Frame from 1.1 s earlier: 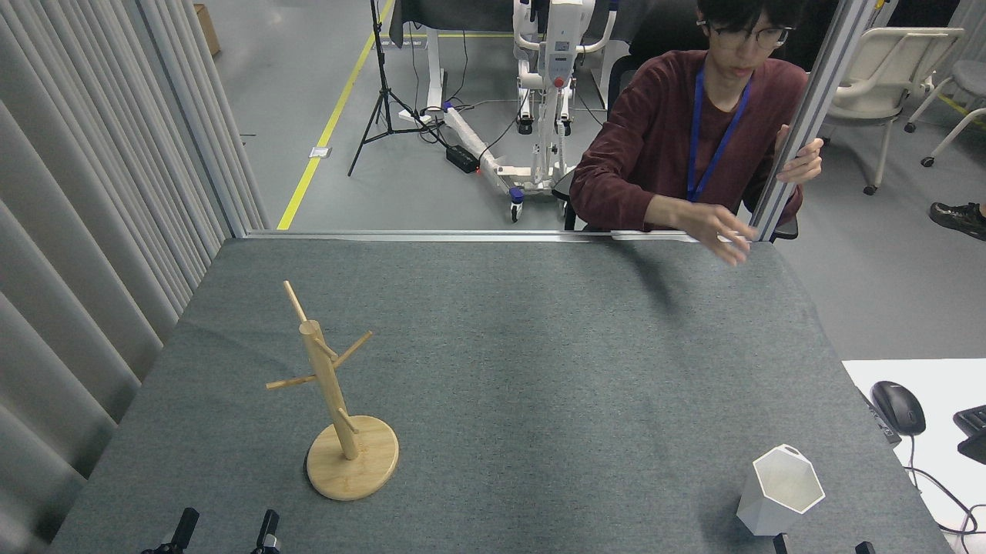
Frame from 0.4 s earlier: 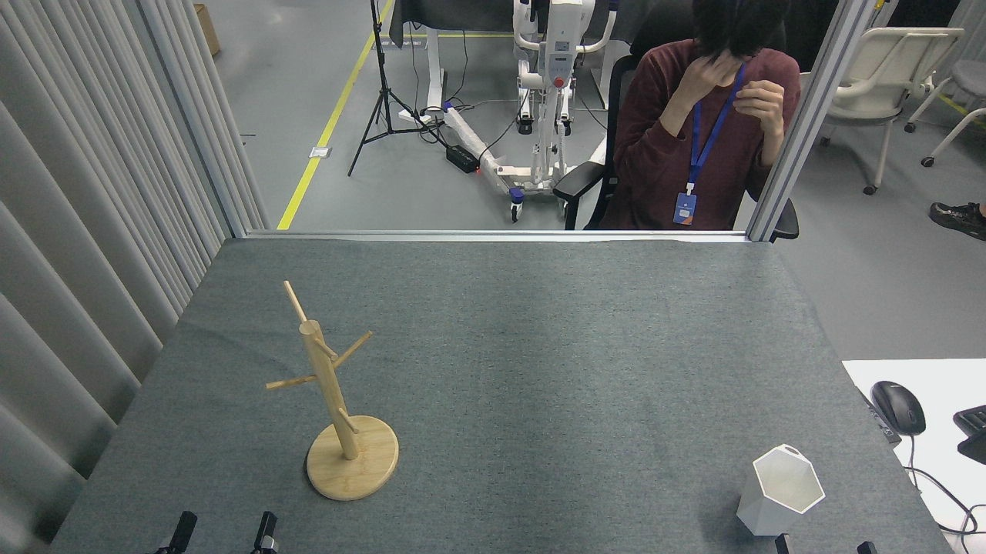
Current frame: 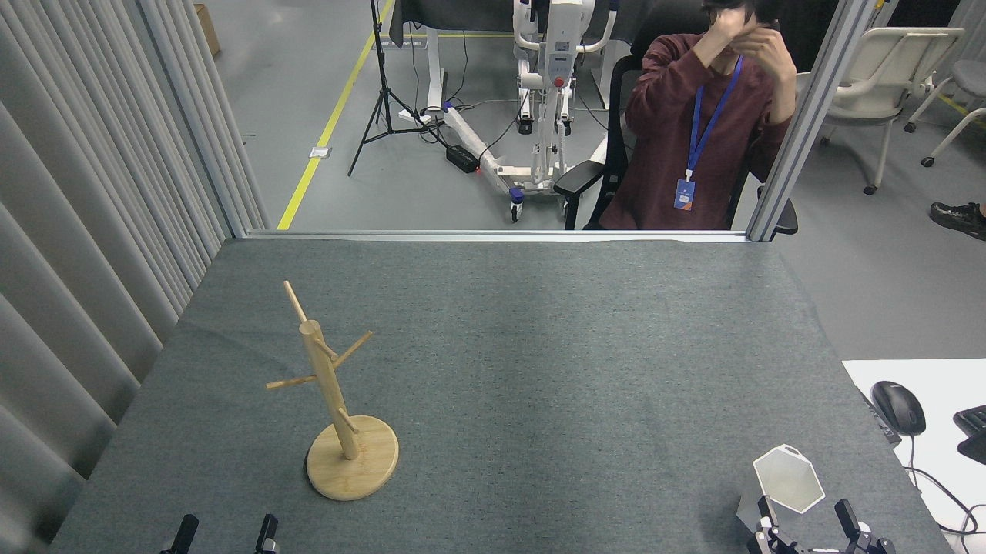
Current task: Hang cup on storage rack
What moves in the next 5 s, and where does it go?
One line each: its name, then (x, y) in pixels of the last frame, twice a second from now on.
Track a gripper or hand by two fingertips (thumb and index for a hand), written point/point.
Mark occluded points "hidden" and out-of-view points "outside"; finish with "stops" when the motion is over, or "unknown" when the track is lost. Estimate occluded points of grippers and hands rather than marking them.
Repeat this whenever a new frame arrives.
white hexagonal cup: (780, 491) (780, 491) (780, 486) (775, 466) (772, 448) (713, 441) (623, 438) (565, 448) (543, 461) (541, 461) (536, 451)
hand on the right: (735, 46)/(733, 37) (736, 11)/(723, 2) outside outside outside outside outside outside outside outside outside
robot's left gripper: (196, 514)/(269, 512) (194, 517)/(267, 515) (194, 517)/(267, 515) (257, 491)/(326, 501) (418, 487)/(480, 527) (520, 500)/outside (537, 482)/(593, 534) (526, 460)/(583, 509) (509, 437)/(561, 477) (523, 440)/(555, 464) (522, 435)/(554, 459)
robot's right gripper: (835, 499)/(764, 498) (827, 493)/(760, 492) (793, 476)/(753, 477) (792, 454)/(751, 456) (790, 442)/(747, 451) (728, 433)/(686, 440) (636, 427)/(594, 441) (571, 440)/(528, 458) (558, 456)/(515, 476) (561, 459)/(513, 482) (583, 462)/(515, 491)

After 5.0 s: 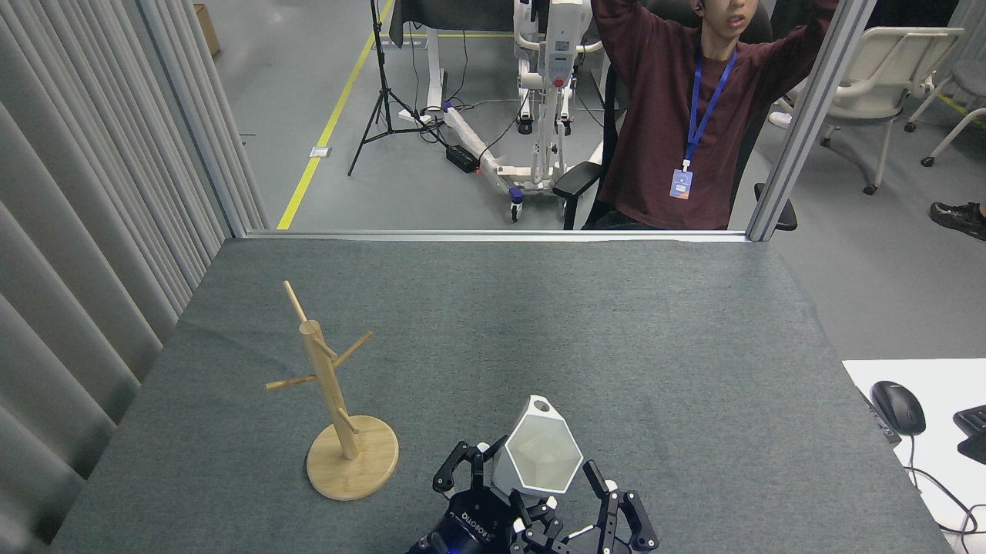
white hexagonal cup: (536, 451) (535, 451) (526, 458) (493, 455) (387, 446) (285, 447) (265, 432) (277, 423) (300, 417) (304, 417) (307, 422)
robot's left gripper: (522, 435)/(554, 459) (526, 437)/(550, 456) (532, 444)/(544, 453) (522, 447)/(532, 454) (390, 432)/(403, 438) (259, 431)/(273, 433) (253, 414)/(266, 417) (263, 408)/(276, 411) (260, 400)/(325, 423) (267, 406)/(331, 430) (225, 463)/(292, 482)
robot's right gripper: (583, 462)/(515, 491) (573, 454)/(505, 489) (554, 442)/(485, 491) (794, 438)/(733, 422) (780, 495)/(712, 493) stops

